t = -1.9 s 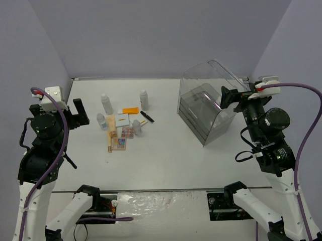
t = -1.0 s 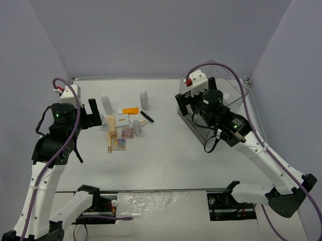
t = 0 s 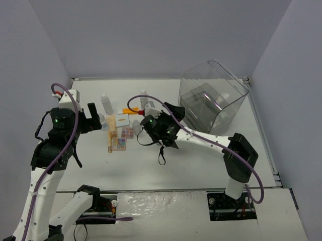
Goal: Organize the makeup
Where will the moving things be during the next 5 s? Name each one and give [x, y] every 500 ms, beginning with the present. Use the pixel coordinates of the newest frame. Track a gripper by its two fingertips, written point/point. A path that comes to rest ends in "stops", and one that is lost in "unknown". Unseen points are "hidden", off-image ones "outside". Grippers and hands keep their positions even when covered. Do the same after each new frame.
clear acrylic makeup organizer: [211, 101] [211, 101] [211, 101] [211, 101] [211, 101] [211, 101] [211, 101] [210, 100] [209, 98] [209, 95] [208, 93]
robot's left gripper: [76, 118]/[98, 115] [75, 119]/[97, 117] [75, 120]/[97, 117] [75, 120]/[97, 118] [75, 121]/[97, 118] [75, 121]/[97, 118] [75, 122]/[97, 119] [75, 122]/[97, 119] [77, 122]/[98, 119] [83, 120]/[103, 118] [102, 107]/[120, 105]
robot's right gripper: [175, 118]/[184, 108] [183, 121]/[189, 114] [191, 118]/[195, 113] [192, 116]/[195, 113] [193, 113]/[196, 111] [193, 112]/[195, 110] [194, 111]/[194, 111] [192, 110]/[192, 110] [183, 95]/[183, 95] [182, 88]/[182, 88] [183, 82]/[183, 81]

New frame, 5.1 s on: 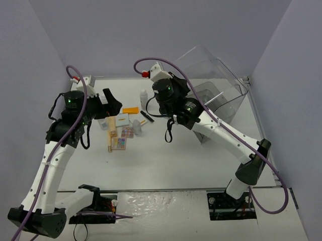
robot's left gripper: [104, 106]/[121, 104] [138, 89]/[152, 87] [165, 87]/[176, 84] [182, 83]/[189, 78] [187, 82]/[194, 78] [189, 80]/[195, 76] stops
robot's right gripper: [183, 81]/[184, 81] [186, 77]/[186, 77] [186, 75]/[186, 75] [185, 75]/[185, 75] [185, 73]/[189, 71] [180, 73]/[196, 66] [211, 77]/[235, 73] [218, 91]/[241, 90] [222, 97]/[246, 98] [233, 93]/[254, 95] [233, 88]/[251, 89]

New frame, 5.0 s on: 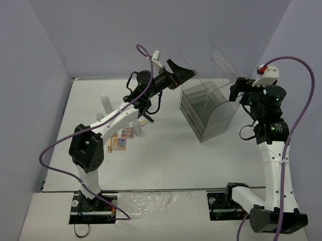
robot's left gripper: [190, 78]/[196, 74] [190, 79]/[196, 74] [190, 78]/[197, 73] [191, 78]/[197, 72] [190, 79]/[198, 73] [174, 90]/[186, 89] [135, 91]/[151, 92] [135, 94]/[150, 96] [137, 97]/[151, 99] [140, 96]/[150, 97] [143, 97]/[148, 98]
robot's right gripper: [233, 87]/[251, 88] [232, 85]/[248, 84] [227, 85]/[248, 83] [223, 85]/[245, 81] [226, 82]/[248, 79] [228, 80]/[250, 77] stops

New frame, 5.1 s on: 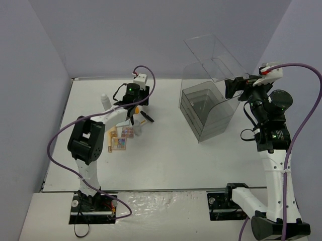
white bottle: [144, 99] [163, 89] [180, 83] [188, 89] [189, 89] [190, 89] [190, 88] hidden hidden [191, 87] [191, 87]
robot's left gripper: [142, 96]/[148, 97] [159, 76]/[165, 79] [178, 76]/[184, 79] [187, 84]/[192, 87] [188, 82]/[193, 85] [188, 85]/[193, 87] [190, 88]/[195, 90] [189, 87]/[194, 90] [188, 85]/[195, 89] [186, 82]/[197, 88] [167, 88]/[181, 94]

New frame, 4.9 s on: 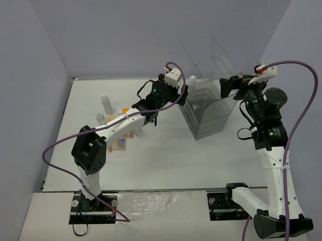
white bottle: [107, 104] [107, 104] [107, 104] [107, 104] [107, 104] [109, 103] [116, 92] [157, 94] [179, 94] [185, 91] [188, 90]
robot's left gripper: [174, 87]/[187, 93] [125, 95]/[140, 97] [94, 105]/[109, 103] [98, 100]/[110, 98] [103, 101]/[112, 100] [107, 99]/[113, 99] [114, 88]/[120, 88] [157, 81]/[163, 84] [182, 92]/[187, 96] [187, 84]/[192, 88] [189, 83]/[194, 87]

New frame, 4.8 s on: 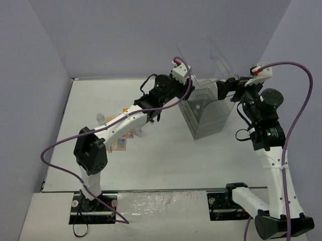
white bottle: [188, 90] [189, 91] [189, 91] [189, 90] [189, 90] [190, 91] [188, 87] [184, 83] [180, 85] [186, 88] [190, 87]
robot's left gripper: [188, 83]/[194, 87] [188, 82]/[194, 85] [189, 83]/[194, 87] [188, 83]/[194, 87] [189, 83]/[194, 87] [189, 84]/[195, 88] [188, 83]/[194, 87] [182, 73]/[188, 76] [177, 81]/[183, 84] [183, 81]/[189, 85] [188, 81]/[193, 84]
robot's right gripper: [218, 81]/[239, 78] [217, 81]/[238, 78] [218, 80]/[239, 78] [221, 78]/[240, 76] [224, 77]/[238, 76] [225, 76]/[230, 75] [229, 75]/[231, 74] [230, 74]/[230, 74] stops

